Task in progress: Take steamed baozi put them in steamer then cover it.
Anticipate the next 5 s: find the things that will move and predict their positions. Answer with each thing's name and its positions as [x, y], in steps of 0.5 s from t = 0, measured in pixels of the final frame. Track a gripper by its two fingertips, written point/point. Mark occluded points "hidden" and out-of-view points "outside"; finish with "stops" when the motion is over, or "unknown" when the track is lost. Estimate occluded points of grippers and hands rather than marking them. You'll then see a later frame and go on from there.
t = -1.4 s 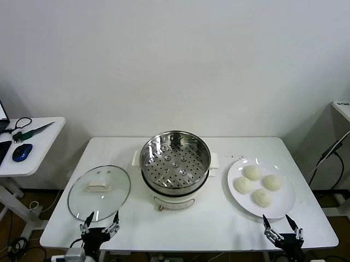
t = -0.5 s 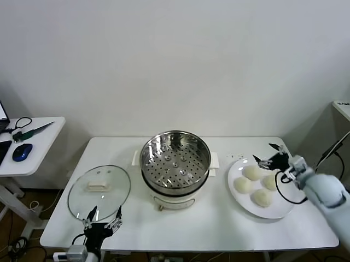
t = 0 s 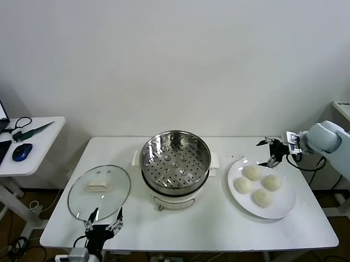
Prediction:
white baozi: [253, 172] [252, 172] [252, 172] [251, 168] [248, 157] [220, 142] [191, 141] [178, 149] stops
robot's right gripper: [264, 153]/[267, 172] [266, 162]/[270, 180] [255, 164]/[258, 181] [253, 166]/[256, 180] [244, 145]/[249, 158] [204, 130]/[218, 141] [178, 141]/[194, 146] [169, 149]/[186, 153] [179, 134]/[197, 141] [242, 141]/[253, 159] [251, 169]/[255, 188]

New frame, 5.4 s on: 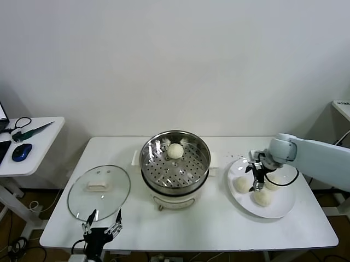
white baozi: [243, 185] [242, 184] [239, 168] [219, 149] [178, 154] [157, 160] [155, 163] stops
robot's right gripper: [246, 175]/[249, 193] [243, 177]/[245, 192] [242, 158]/[245, 173] [202, 131]/[204, 147] [165, 146]/[167, 162] [155, 154]/[157, 170] [166, 148]/[170, 167] [232, 152]/[238, 171] [258, 176]/[263, 196] [263, 187]/[268, 206] [263, 190]/[267, 206]

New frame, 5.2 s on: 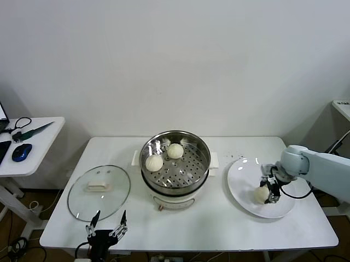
white baozi: [262, 195] [245, 154] [200, 147] [180, 171] [176, 176] stops
white baozi: [272, 182] [272, 182] [272, 182] [272, 182] [272, 182] [272, 182] [272, 182] [272, 182] [271, 182] [271, 179] [249, 142]
robot's right gripper: [261, 185]/[266, 201] [233, 141]/[244, 156] [186, 148]/[204, 156] [170, 172]/[188, 176] [165, 172]/[186, 177] [207, 141]/[225, 154] [262, 150]/[272, 169] [276, 169]/[283, 188] [271, 173]/[276, 191] [271, 169]/[276, 184] [242, 133]/[247, 148]

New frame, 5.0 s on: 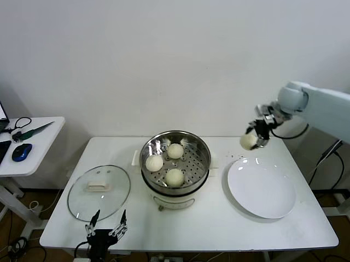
white baozi: [249, 142] [203, 143] [197, 154] [192, 162] stops
robot's left gripper: [100, 210]/[125, 209] [98, 209]/[123, 209] [97, 210]/[122, 209] [97, 211]/[122, 210] [95, 206]/[120, 205] [96, 189]/[122, 192] [99, 176]/[124, 182] [89, 169]/[114, 178] [89, 176]/[100, 188] [87, 177]/[93, 189] [89, 174]/[94, 185]
robot's right gripper: [242, 133]/[247, 148] [201, 138]/[206, 155] [192, 152]/[196, 168] [191, 152]/[195, 171] [188, 125]/[187, 145] [222, 104]/[209, 119] [256, 125]/[237, 134] [281, 186]/[259, 189] [283, 206]/[260, 206] [283, 214]/[260, 212] [284, 217]/[261, 214]

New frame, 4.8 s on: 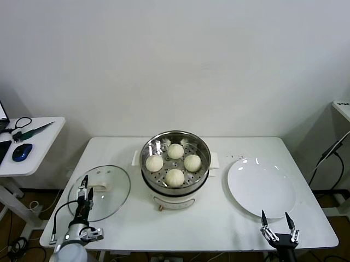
glass lid with white handle: [99, 193] [99, 193] [99, 193] [99, 193] [96, 179] [107, 163] [125, 154] [146, 156] [167, 157] [175, 158] [175, 158]
robot's left gripper: [87, 175]/[93, 187] [90, 172]/[96, 184] [92, 175]/[95, 181] [95, 179]/[95, 180] [89, 167]/[89, 168] [89, 140]/[90, 141] [124, 136]/[124, 138] [161, 136]/[161, 138] [170, 139]/[171, 140] [170, 140]/[170, 142] [168, 140]/[168, 144]

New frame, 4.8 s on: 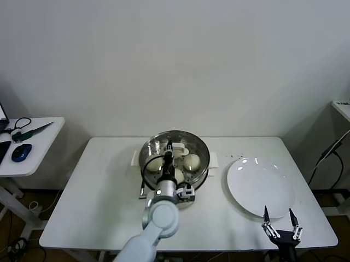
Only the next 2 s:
robot's left gripper: [169, 141]/[169, 142] [166, 138]/[168, 147] [153, 138]/[168, 155] [105, 154]/[129, 162] [100, 180]/[124, 184]
robot's right gripper: [289, 212]/[264, 209] [287, 213]/[263, 209] [285, 212]/[260, 208] [279, 211]/[255, 209] [274, 210]/[251, 210]

